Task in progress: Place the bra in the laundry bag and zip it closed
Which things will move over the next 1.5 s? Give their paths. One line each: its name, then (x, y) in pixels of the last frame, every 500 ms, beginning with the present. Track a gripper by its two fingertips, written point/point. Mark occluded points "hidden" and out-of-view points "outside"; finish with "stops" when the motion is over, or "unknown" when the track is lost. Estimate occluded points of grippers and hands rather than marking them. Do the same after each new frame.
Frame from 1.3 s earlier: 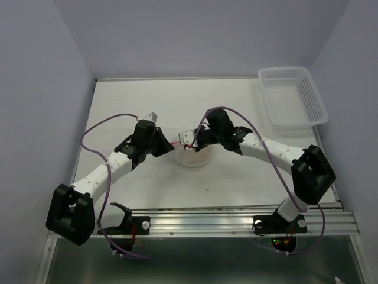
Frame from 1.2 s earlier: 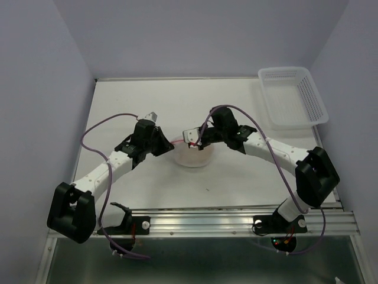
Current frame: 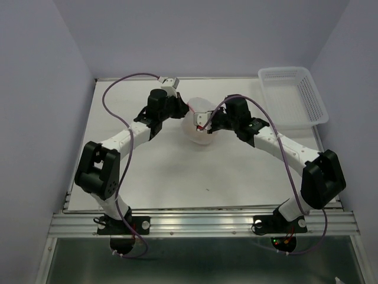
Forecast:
robot's left gripper: (188, 107)/(188, 107) (157, 108)/(175, 107) (136, 106)/(155, 98) (115, 118)/(131, 105)
robot's right gripper: (201, 118)/(201, 117) (201, 154)/(196, 134) (198, 108)/(211, 92) (249, 103)/(269, 105)

